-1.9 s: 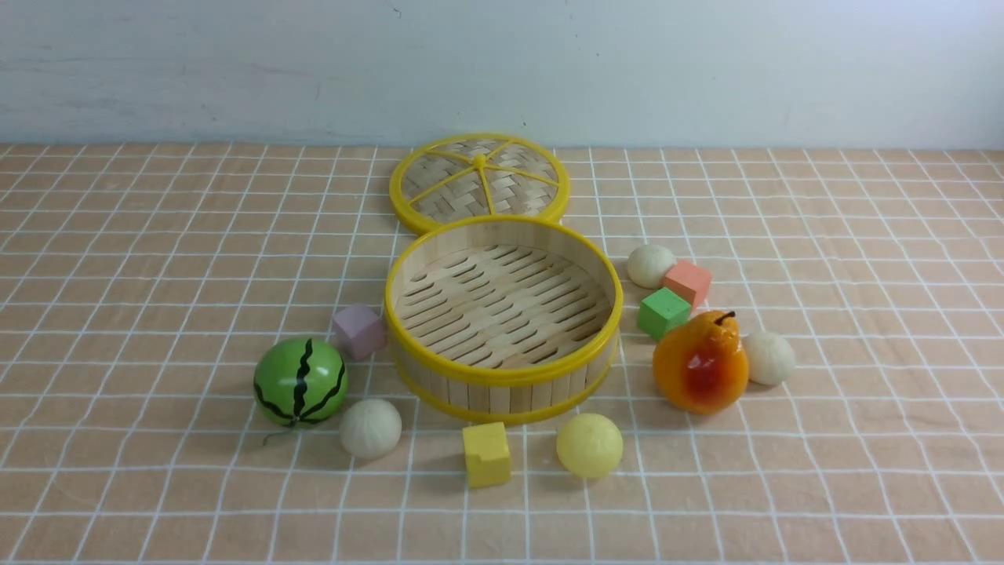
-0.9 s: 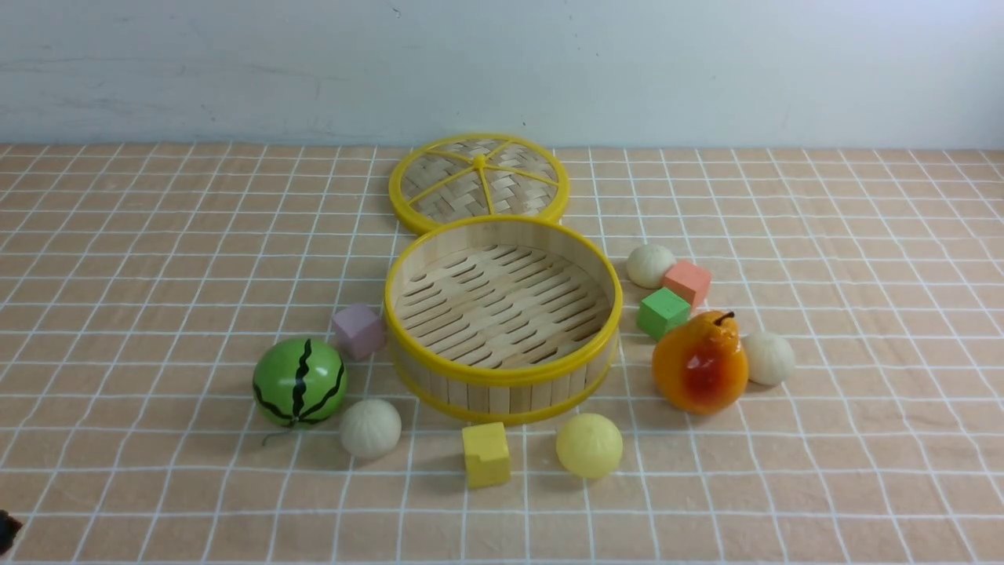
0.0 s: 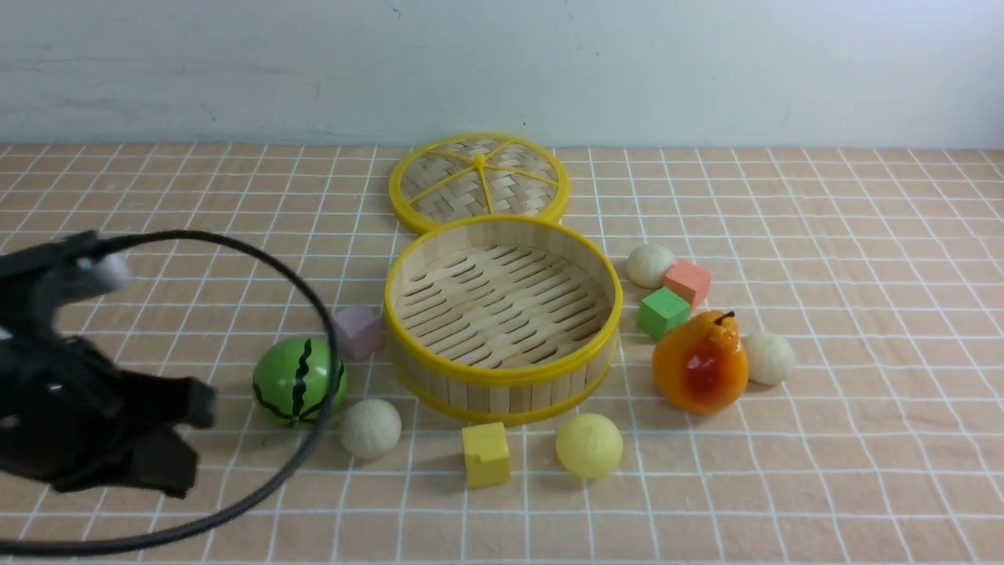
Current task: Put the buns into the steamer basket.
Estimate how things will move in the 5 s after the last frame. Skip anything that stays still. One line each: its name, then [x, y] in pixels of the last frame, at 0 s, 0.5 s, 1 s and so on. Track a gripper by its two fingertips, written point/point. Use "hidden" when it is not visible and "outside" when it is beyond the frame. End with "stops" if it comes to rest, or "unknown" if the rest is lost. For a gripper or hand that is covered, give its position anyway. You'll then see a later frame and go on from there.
white bun: [370, 428] [370, 428] [370, 428] [372, 430] [380, 422] [414, 375] [447, 328] hidden hidden [444, 322] hidden
robot's left gripper: [195, 460]/[195, 460] [398, 415]/[398, 415] [373, 388]/[404, 399] [374, 394]/[405, 408] [397, 408]/[401, 410] [453, 262]/[453, 262] [458, 299]/[481, 306] [419, 261]/[478, 266] [613, 489]/[614, 490] [607, 439]/[636, 458] [540, 413]/[540, 413]

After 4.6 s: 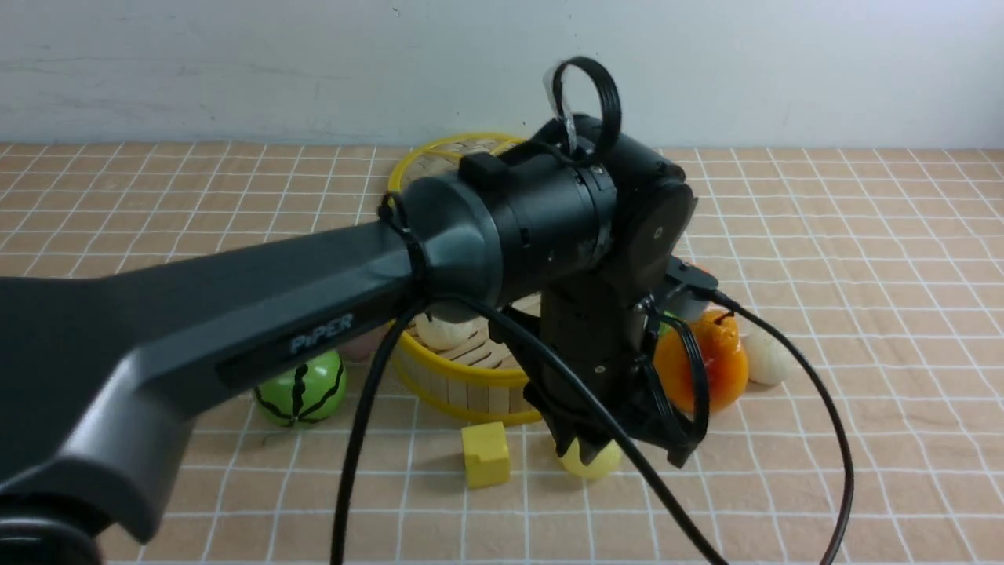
yellow bun: [588, 446] [588, 446] [588, 446] [588, 446] [588, 446] [588, 446] [591, 446] [594, 446] [585, 416] [558, 348] [540, 339]
robot's left gripper: [601, 436]/[622, 450] [517, 415]/[517, 415] [339, 509]/[339, 509] [291, 555]/[291, 555] [291, 548]/[291, 548] stops
robot's right gripper: outside outside outside outside [804, 421]/[806, 421] [566, 431]/[587, 423] [564, 435]/[598, 422] [582, 428]/[595, 423] [575, 394]/[577, 394] [540, 315]/[544, 313] [559, 280]/[610, 257]

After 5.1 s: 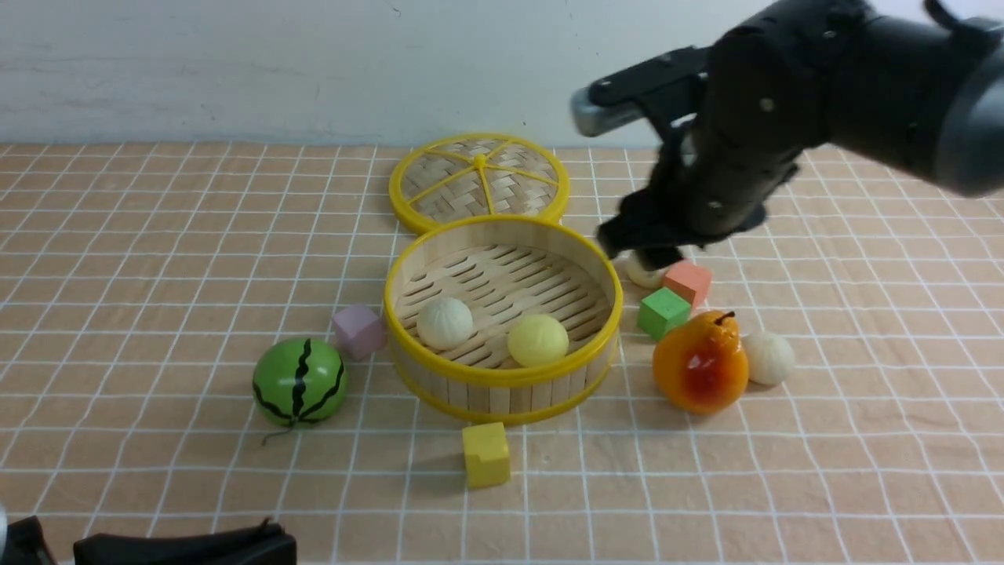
white bun: [767, 358] [767, 358] [768, 357] [768, 357] [758, 328] [660, 256] [559, 284] [560, 298] stops
robot's right gripper: [626, 264]/[676, 241] [783, 318]/[814, 316] [751, 331]/[780, 330] [746, 345]/[773, 344] [772, 327]/[774, 327] [606, 211]/[608, 210] [559, 281]/[566, 278] [568, 226]/[621, 207] [664, 250]/[701, 247] [641, 245]/[676, 243] [649, 253]/[666, 252]

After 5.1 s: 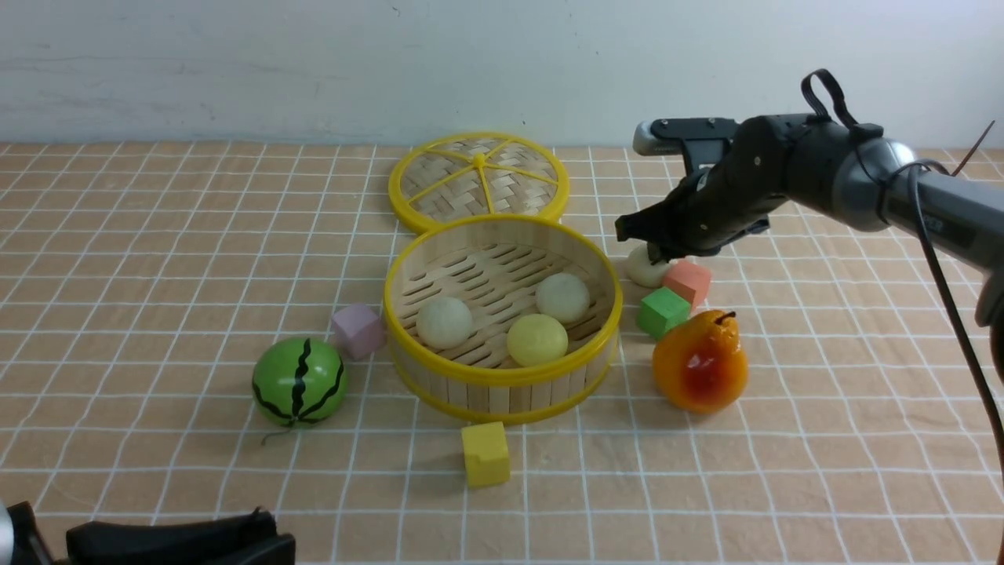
white bun: [649, 265] [649, 265] [649, 265] [650, 265] [654, 263] [646, 252] [529, 255] [490, 275] stops
robot's left gripper: [279, 533]/[294, 551] [274, 550]/outside [273, 552]/outside [273, 552]/outside [273, 551]/outside [273, 551]/outside [272, 550]/outside [272, 550]/outside [90, 556]/[90, 556] outside outside
robot's right gripper: [652, 252]/[663, 251] [656, 247]/[657, 247] [643, 226]/[669, 224] [642, 244]/[669, 242] [651, 245]/[662, 244] [660, 204]/[662, 204] [510, 203]/[512, 203] [468, 258]/[504, 251] [651, 159]/[654, 159] [967, 318]/[969, 318] outside

